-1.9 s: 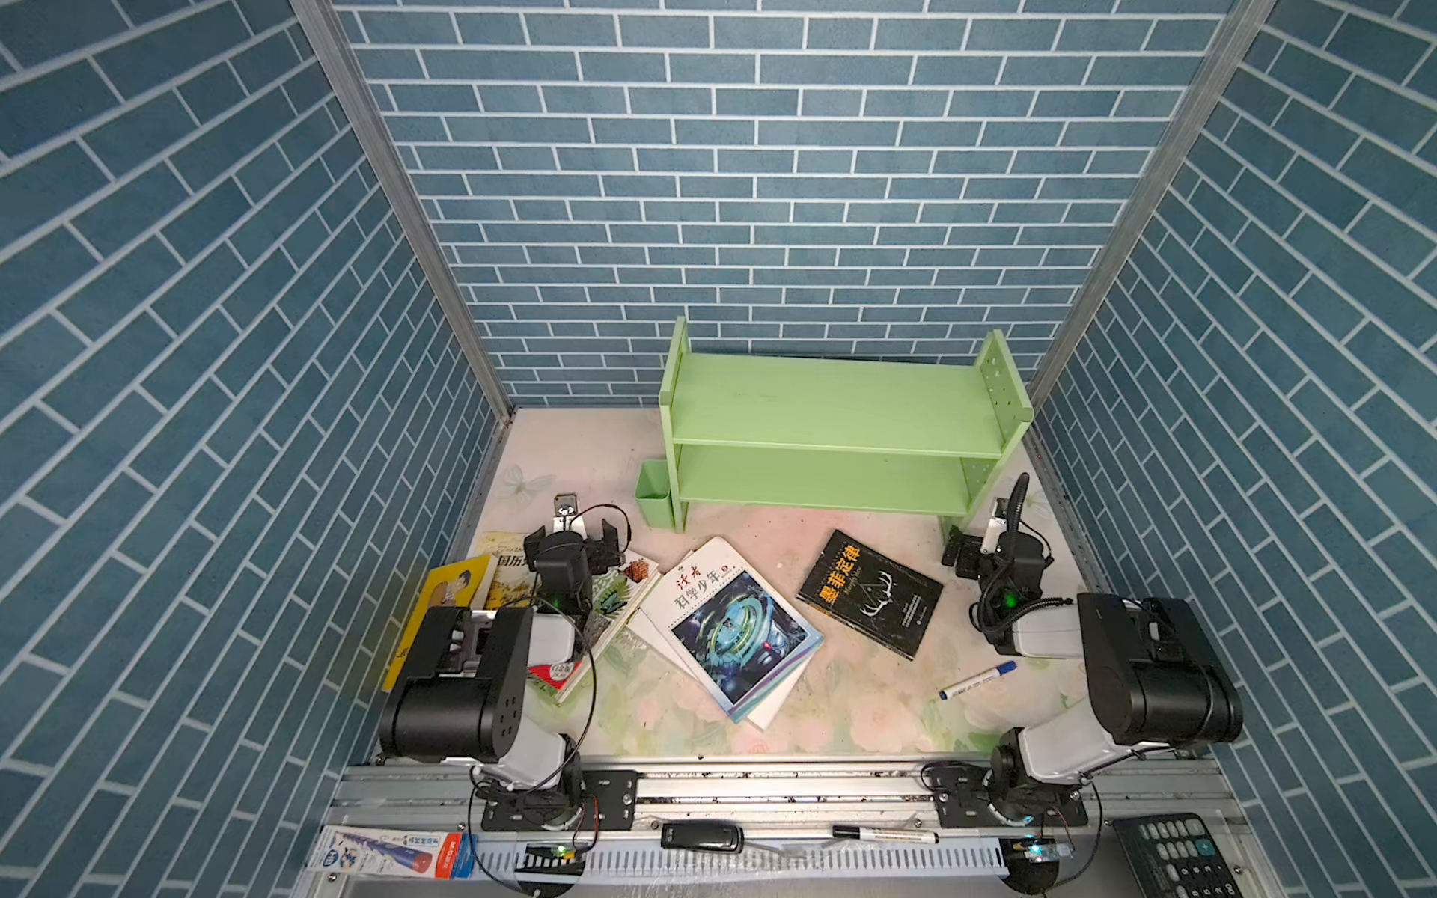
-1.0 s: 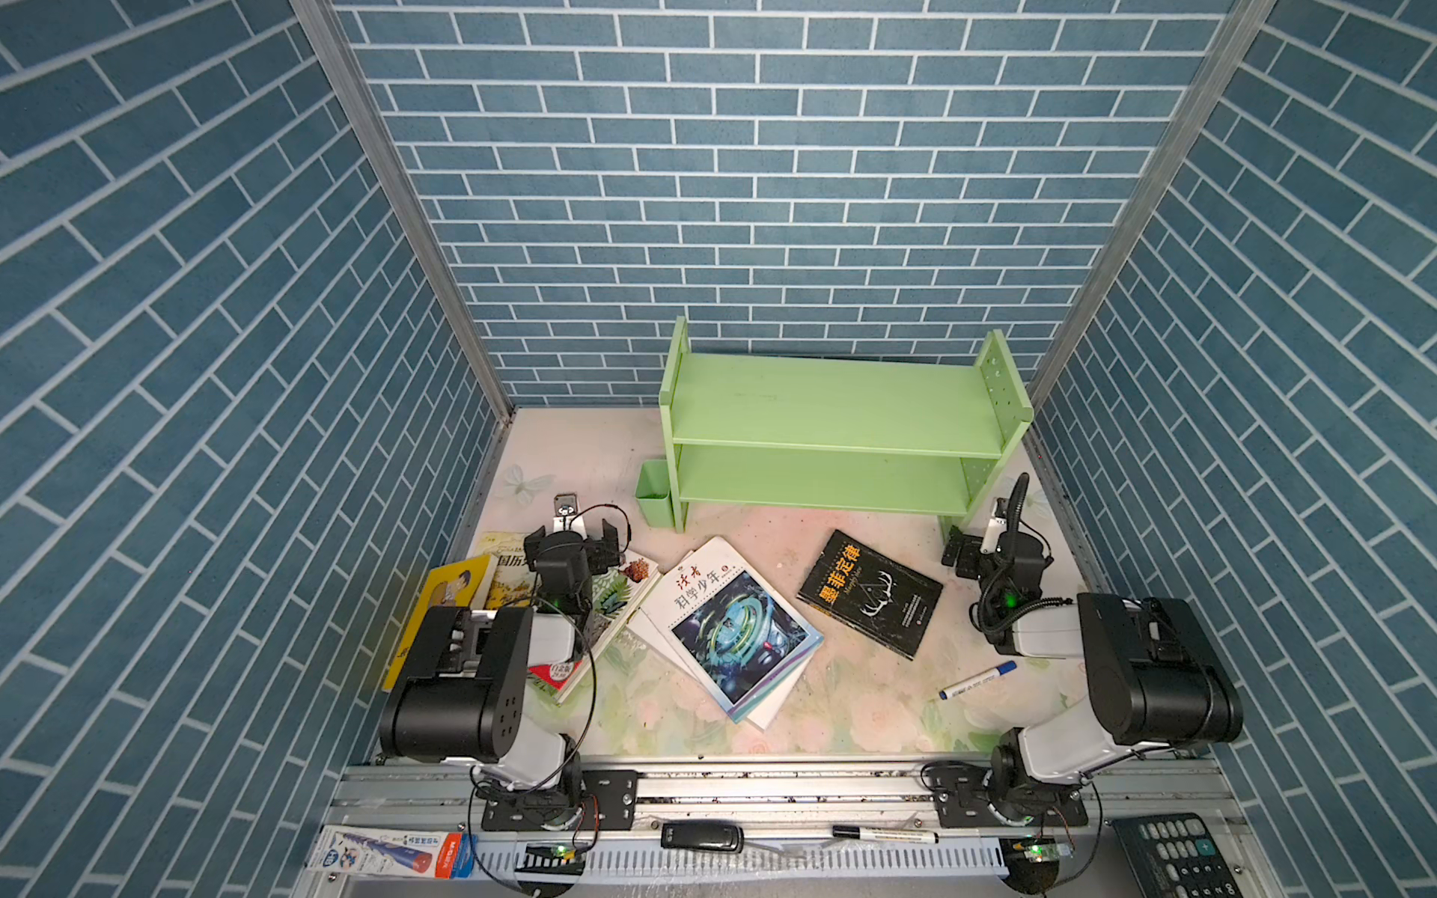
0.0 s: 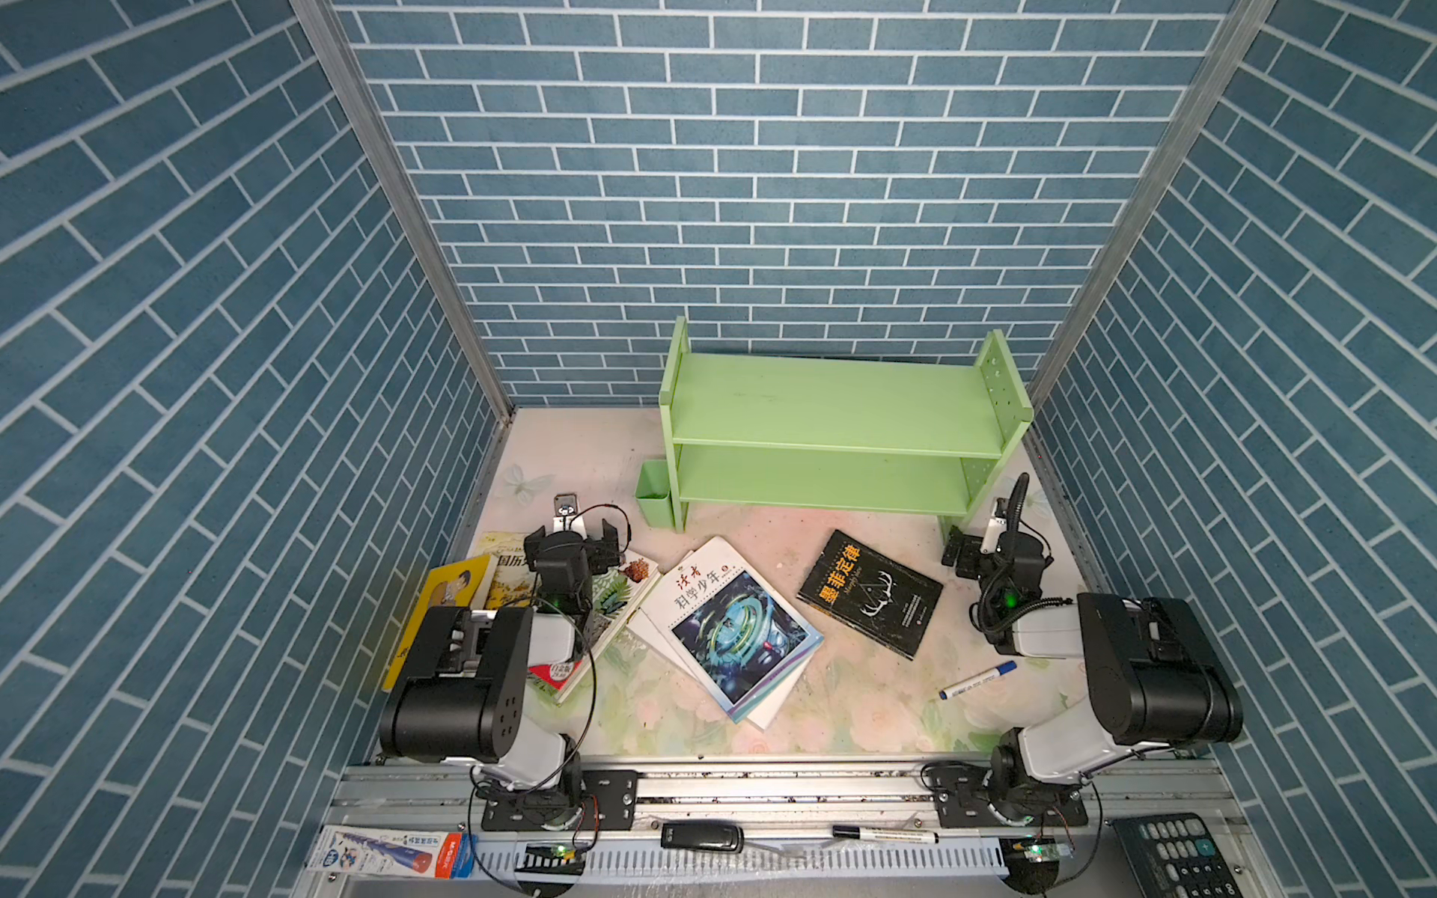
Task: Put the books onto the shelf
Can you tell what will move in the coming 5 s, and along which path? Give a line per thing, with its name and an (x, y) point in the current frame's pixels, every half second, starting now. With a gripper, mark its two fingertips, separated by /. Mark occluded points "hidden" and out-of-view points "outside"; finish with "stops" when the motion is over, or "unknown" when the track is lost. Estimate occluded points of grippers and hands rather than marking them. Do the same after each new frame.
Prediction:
robot's left gripper: (547, 529)/(604, 523) (547, 529)/(604, 523) (547, 529)/(604, 523) (547, 525)/(604, 521) (593, 522)/(649, 506) (690, 596)/(734, 579) (647, 614)/(702, 591) (648, 689)/(696, 656) (694, 686)/(729, 657) (704, 679)/(734, 653) (714, 682)/(737, 657)
robot's right gripper: (956, 530)/(1011, 539) (956, 530)/(1011, 539) (963, 513)/(1019, 522) (913, 502)/(958, 518) (871, 515)/(904, 538) (831, 522)/(862, 544) (821, 538)/(852, 565) (825, 606)/(859, 630) (813, 610)/(843, 628) (787, 594)/(812, 600) (780, 595)/(795, 599)

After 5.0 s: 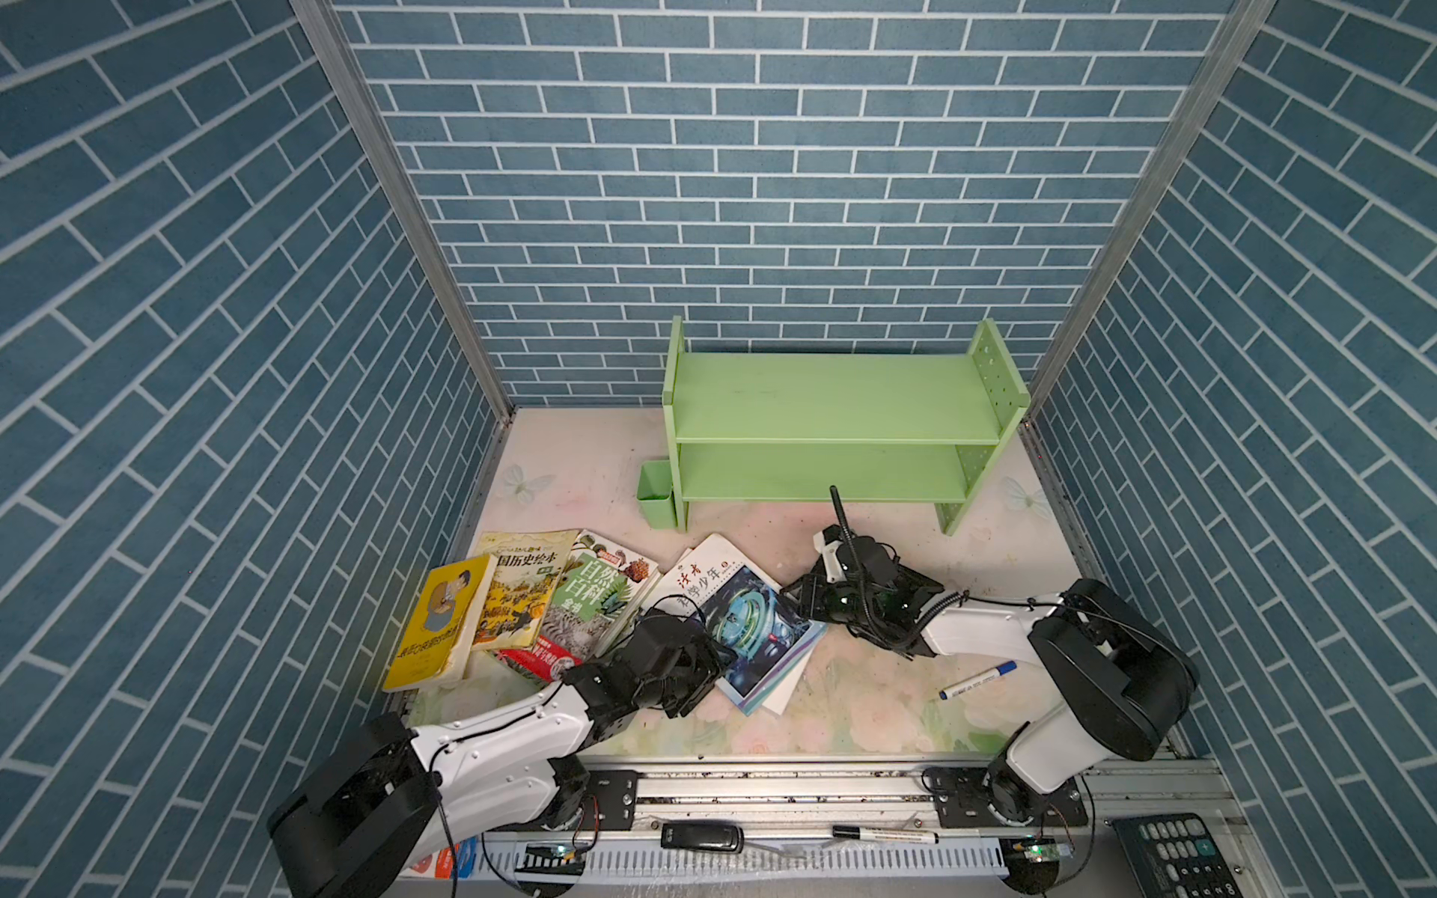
science magazine with blue swirl cover: (732, 620) (730, 615) (745, 583) (784, 519) (849, 346) (779, 384) (788, 383) (790, 388) (813, 362) (830, 362) (831, 360)
robot's left gripper: (714, 682)/(737, 657) (733, 673)/(743, 659) (739, 647)/(741, 645) (772, 576)/(775, 576) (828, 428)/(832, 428) (804, 417)/(807, 415) (813, 418)/(814, 416) (817, 425)/(818, 423) (776, 453)/(798, 424) (763, 455)/(785, 428) (761, 449)/(780, 423)
robot's right gripper: (780, 595)/(795, 599) (773, 600)/(788, 602) (772, 585)/(794, 588) (857, 500)/(886, 507) (884, 475)/(909, 478) (838, 444)/(857, 459) (839, 424)/(849, 446) (827, 421)/(829, 430) (864, 379)/(865, 380) (882, 386)/(883, 387) (889, 395)/(889, 396)

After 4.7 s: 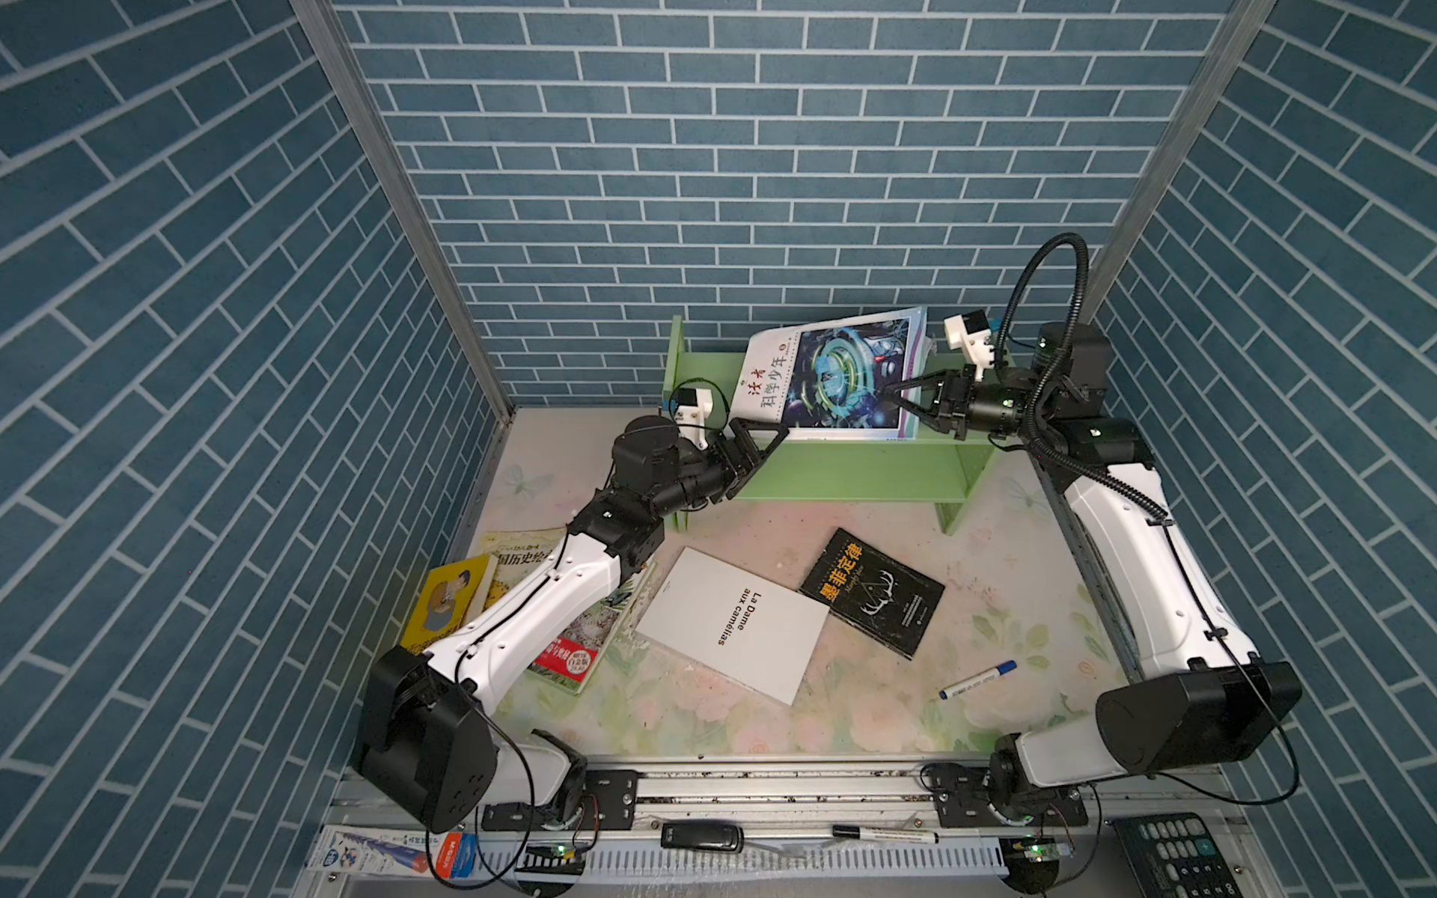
science magazine with blue swirl cover: (831, 375) (832, 351) (833, 326) (823, 354) (813, 391) stops
robot's left gripper: (764, 455)/(785, 429) (761, 439)/(773, 420) (772, 363)/(775, 360) (763, 405)/(765, 402) (763, 408)/(765, 406) (769, 403)/(771, 400) (765, 418)/(779, 399) (747, 425)/(779, 389) (716, 424)/(761, 394) (724, 412)/(774, 389) (734, 417)/(783, 395)
robot's right gripper: (886, 391)/(886, 393) (889, 401)/(889, 402) (904, 354)/(905, 355) (884, 383)/(900, 404) (904, 421)/(922, 439) (904, 442)/(923, 458) (898, 425)/(917, 439) (888, 407)/(907, 420) (888, 406)/(908, 420) (889, 400)/(916, 415) (874, 403)/(904, 417)

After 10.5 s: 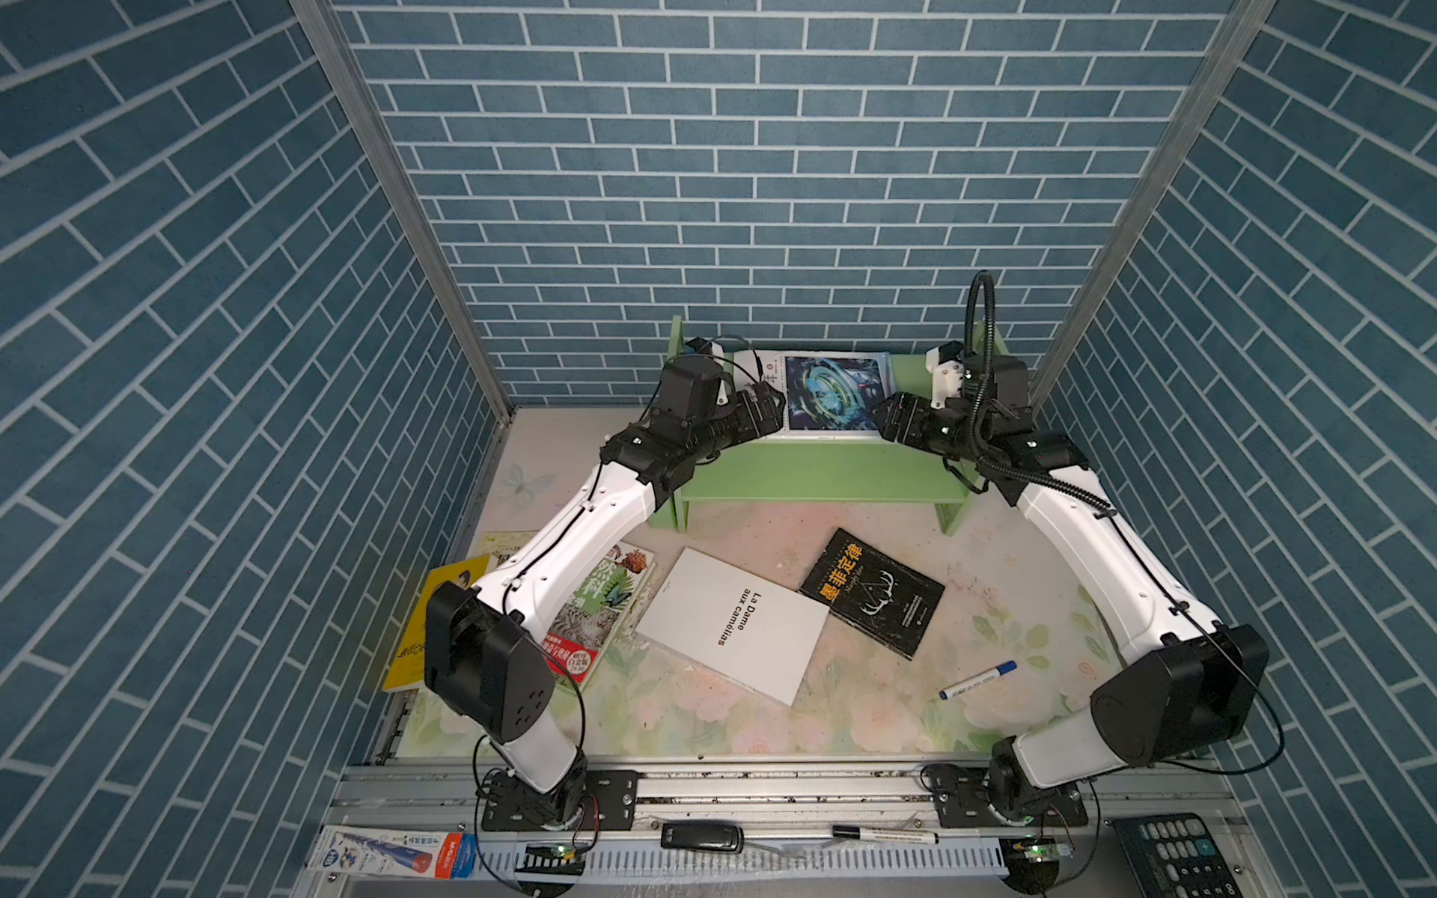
robot's left gripper: (733, 416)/(783, 399) (733, 415)/(783, 398) (730, 415)/(781, 397) (728, 416)/(779, 399) (734, 415)/(785, 398) (734, 414)/(785, 397) (732, 426)/(784, 414) (665, 562)/(720, 555) (632, 609)/(688, 597) (631, 621)/(685, 606) (644, 631)/(691, 608)
robot's right gripper: (870, 411)/(904, 421) (869, 409)/(904, 420) (870, 409)/(904, 420) (870, 407)/(904, 418) (868, 405)/(903, 416) (869, 402)/(904, 413) (901, 415)/(938, 424) (867, 527)/(898, 535) (844, 590)/(874, 609) (821, 605)/(850, 625) (795, 592)/(821, 612)

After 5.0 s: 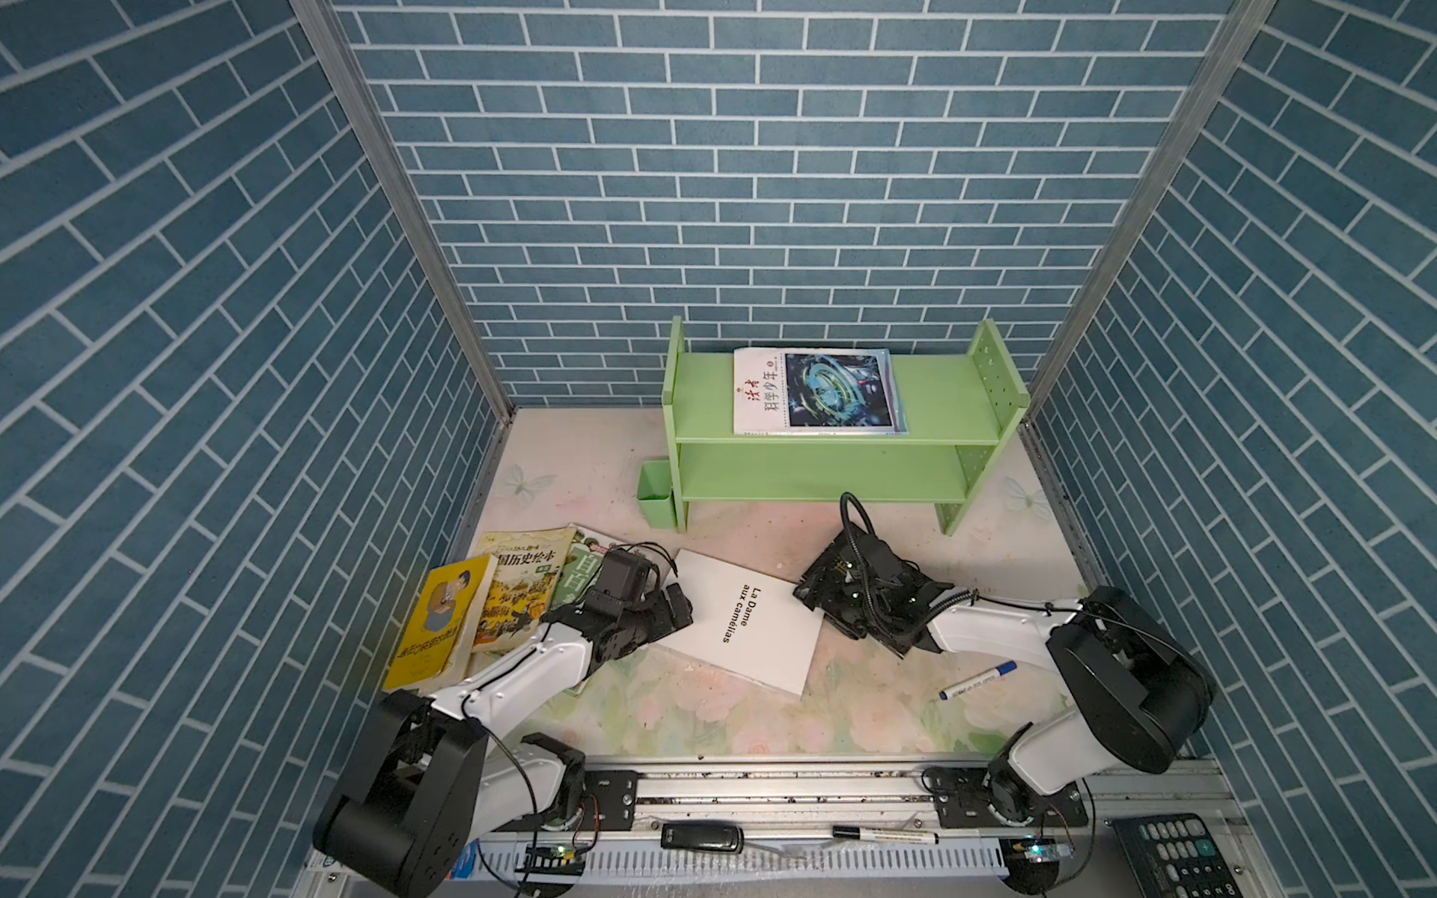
white book La Dame aux camélias: (736, 620) (734, 590) (782, 589) (822, 600) (824, 600) (832, 593) (837, 583) (848, 566) (881, 524) (899, 440) (847, 366)
robot's left gripper: (644, 631)/(691, 608) (654, 635)/(698, 610) (713, 635)/(759, 619) (739, 611)/(784, 598) (742, 612)/(786, 599) (753, 606)/(794, 593) (760, 601)/(800, 588) (763, 604)/(802, 590) (736, 548)/(772, 534) (731, 500)/(761, 496) (759, 462)/(780, 450)
robot's right gripper: (795, 592)/(821, 612) (782, 547)/(808, 563) (830, 536)/(857, 555) (879, 564)/(911, 587) (885, 603)/(918, 627) (876, 621)/(904, 645) (878, 599)/(894, 619) (892, 587)/(899, 597) (926, 553)/(934, 562) (961, 477)/(967, 481) (907, 396)/(911, 400)

